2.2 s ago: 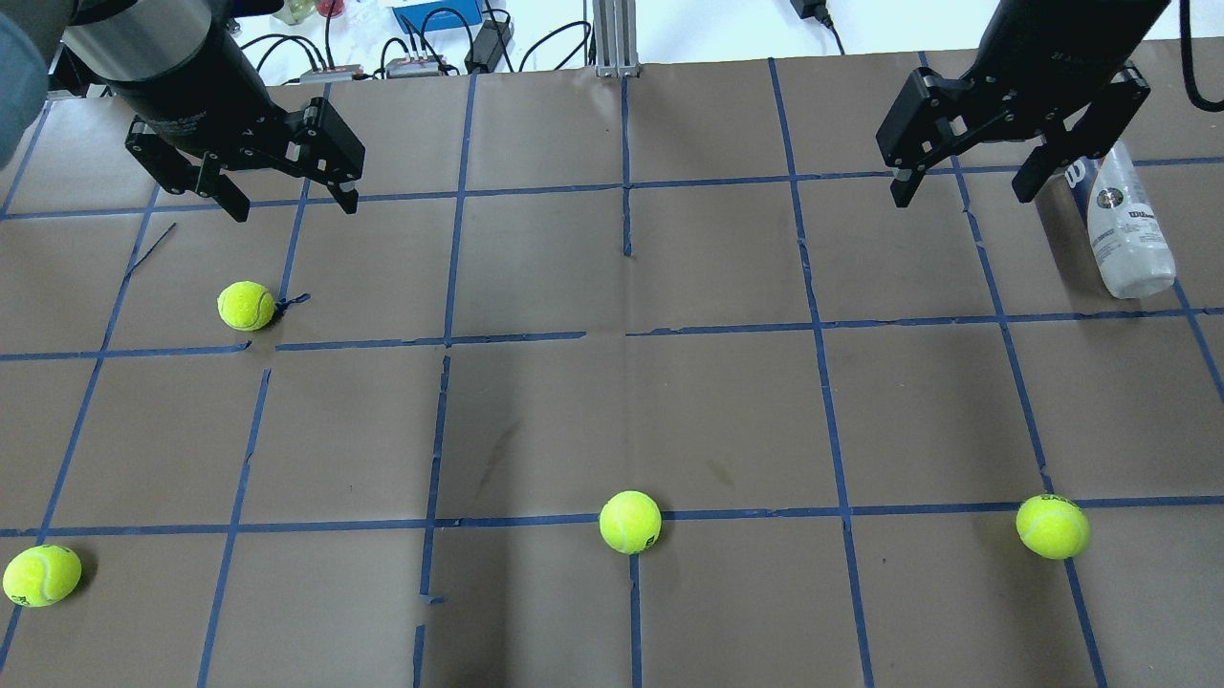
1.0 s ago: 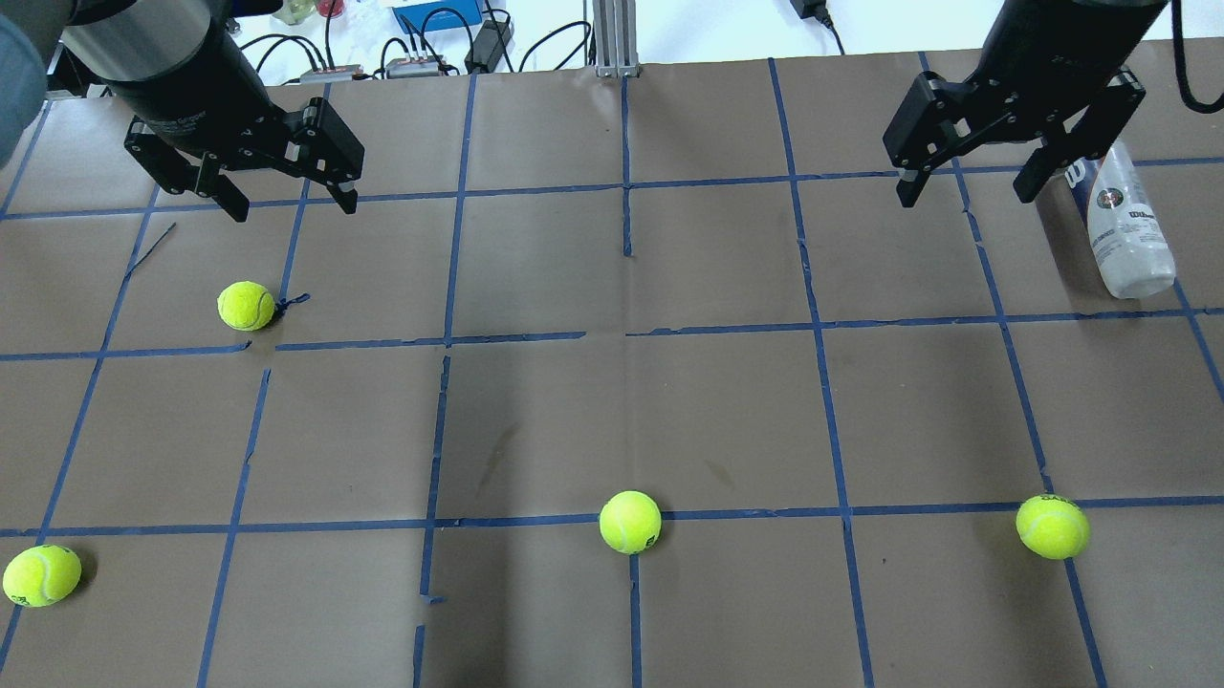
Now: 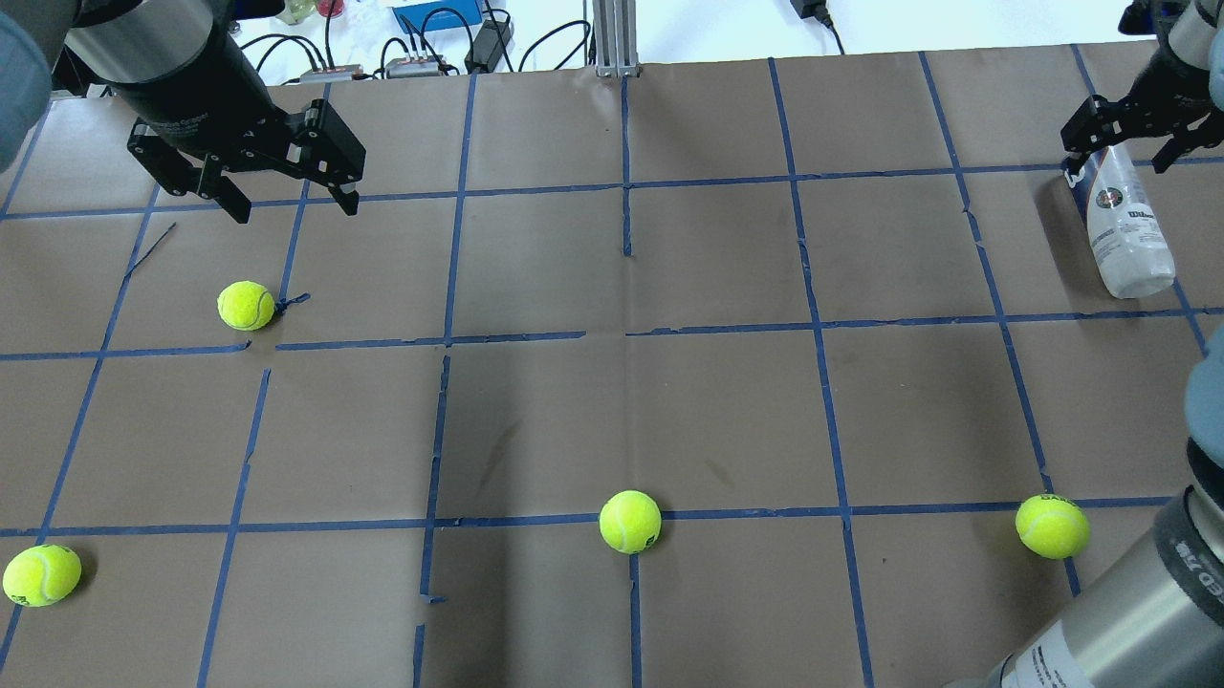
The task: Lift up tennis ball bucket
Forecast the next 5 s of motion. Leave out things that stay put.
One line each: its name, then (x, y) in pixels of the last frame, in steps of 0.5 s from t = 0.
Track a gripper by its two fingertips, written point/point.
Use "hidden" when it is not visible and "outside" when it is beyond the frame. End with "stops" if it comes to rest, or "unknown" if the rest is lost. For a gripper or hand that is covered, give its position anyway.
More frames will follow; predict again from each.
white and blue tennis ball can: (1121, 218) (1121, 218) (1121, 218) (1121, 218) (1121, 218) (1121, 218) (1119, 219) (1112, 209) (976, 198) (690, 227) (574, 285)
robot's right gripper: (1086, 168)/(1163, 166) (1091, 178)/(1164, 172) (1082, 176)/(1150, 163) (1077, 177)/(1143, 164) (1074, 183)/(1140, 170) (1073, 183)/(1139, 171) (1084, 183)/(1131, 175) (1049, 160)/(1076, 152) (857, 146)/(876, 127) (628, 238)/(638, 211) (530, 306)/(534, 271)

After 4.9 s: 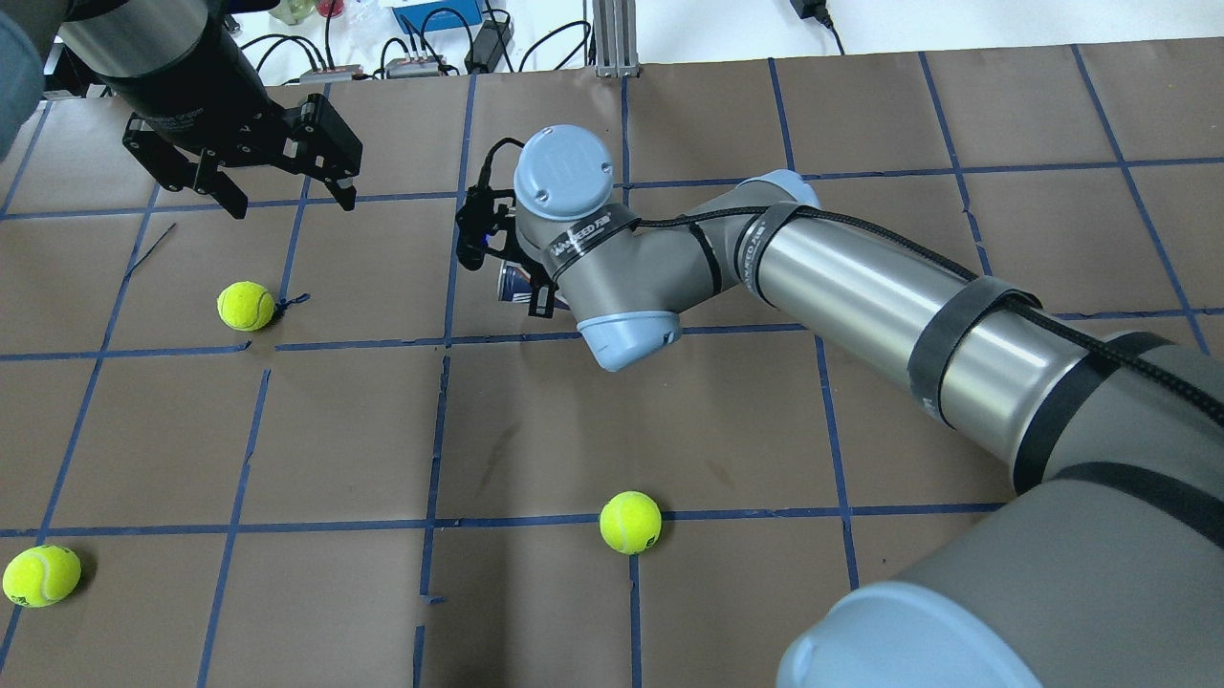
white and blue tennis ball can: (579, 283) (558, 291) (571, 282) (575, 267) (576, 267) (576, 271) (576, 271) (576, 271) (576, 271) (578, 271) (566, 255)
robot's left gripper: (248, 209)/(348, 202) (248, 210)/(347, 202) (246, 206)/(346, 198) (248, 200)/(346, 194) (249, 208)/(336, 193) (337, 214)/(401, 192) (421, 239)/(468, 216) (467, 256)/(506, 227) (496, 268)/(528, 234) (511, 269)/(530, 249) (517, 220)/(520, 217)
robot's right gripper: (547, 295)/(553, 261) (510, 321)/(513, 277) (566, 261)/(584, 193) (717, 192)/(755, 129) (860, 191)/(920, 138) (935, 223)/(1022, 192) (962, 230)/(1063, 206) (958, 226)/(1065, 213) (935, 226)/(1039, 215) stops

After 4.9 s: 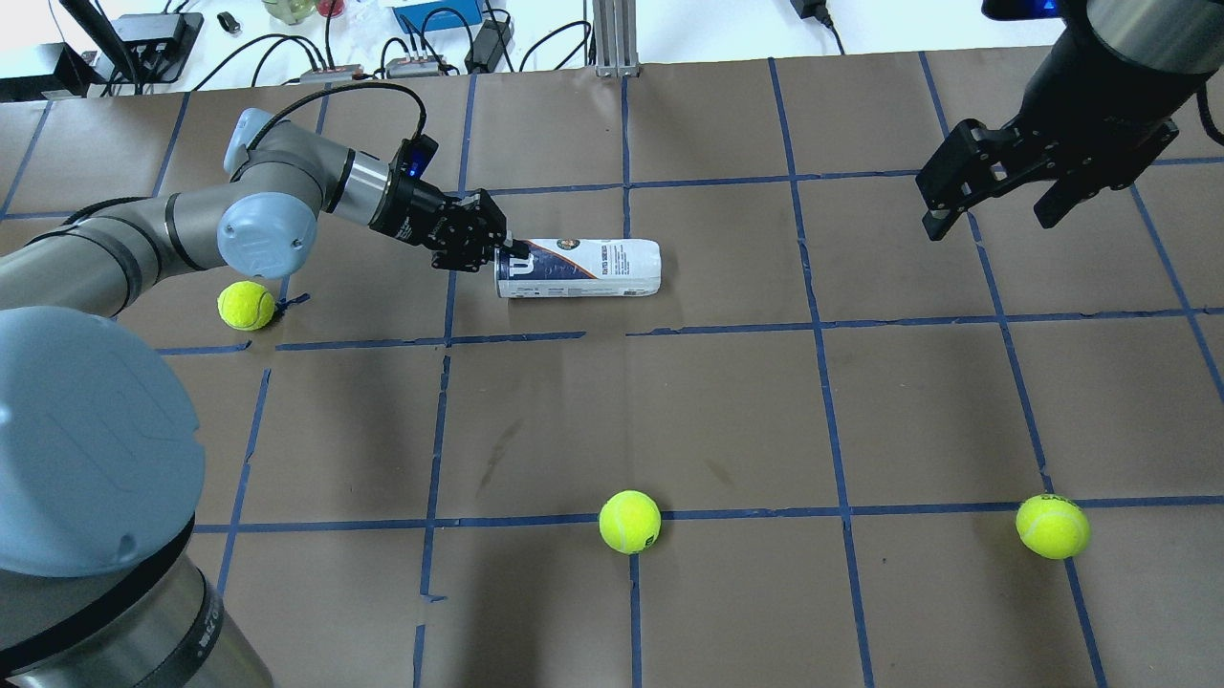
white and blue tennis ball can: (579, 268) (524, 221) (440, 197) (388, 172) (380, 177) (382, 195) (387, 211) (390, 218) (398, 217) (449, 205) (457, 205)
robot's left gripper: (519, 238)/(524, 232) (498, 186)/(500, 183) (442, 160)/(446, 159) (398, 133)/(402, 134) (394, 141)/(398, 141) (389, 161)/(393, 162) (393, 181)/(397, 181) (392, 185)/(396, 186) (402, 187)/(406, 188) (457, 176)/(461, 177) (455, 176)/(482, 182)
robot's right gripper: (935, 230)/(1039, 220) (916, 231)/(1026, 226) (831, 210)/(938, 199) (817, 200)/(920, 189) (811, 198)/(913, 187) (814, 205)/(916, 194) (831, 209)/(933, 200) stops

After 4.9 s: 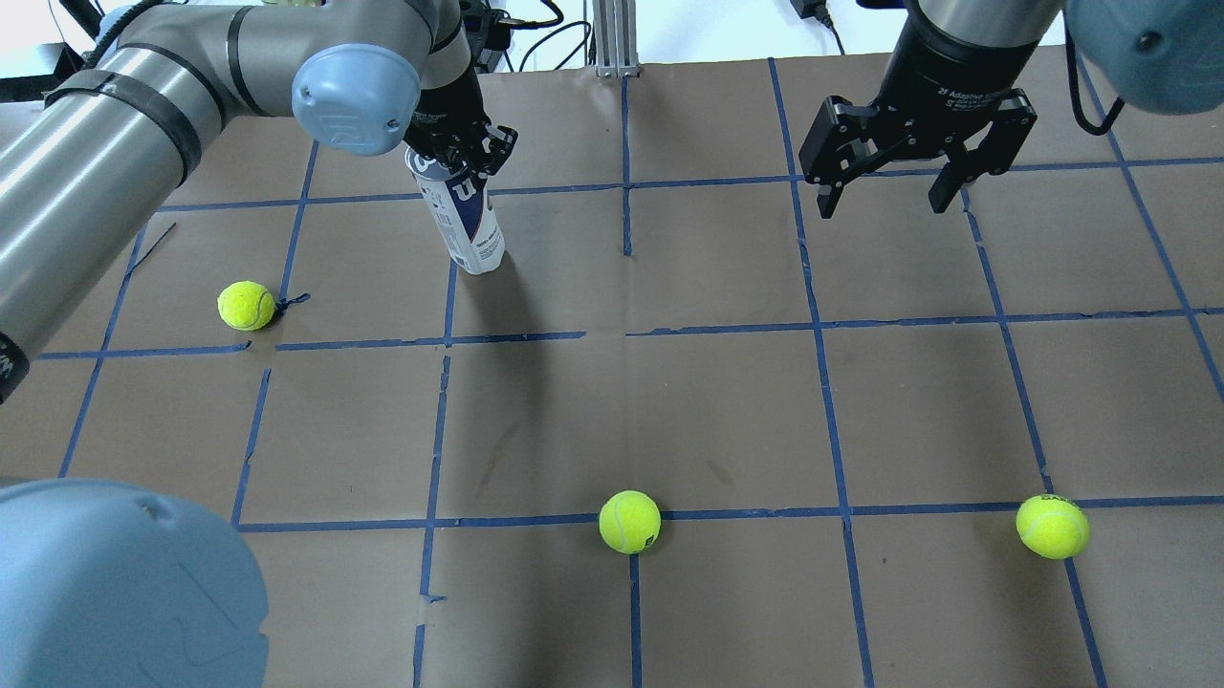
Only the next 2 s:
robot's left gripper: (465, 181)/(471, 182) (424, 148)/(488, 163) (353, 139)/(439, 153) (273, 165)/(371, 165) (266, 184)/(363, 179)

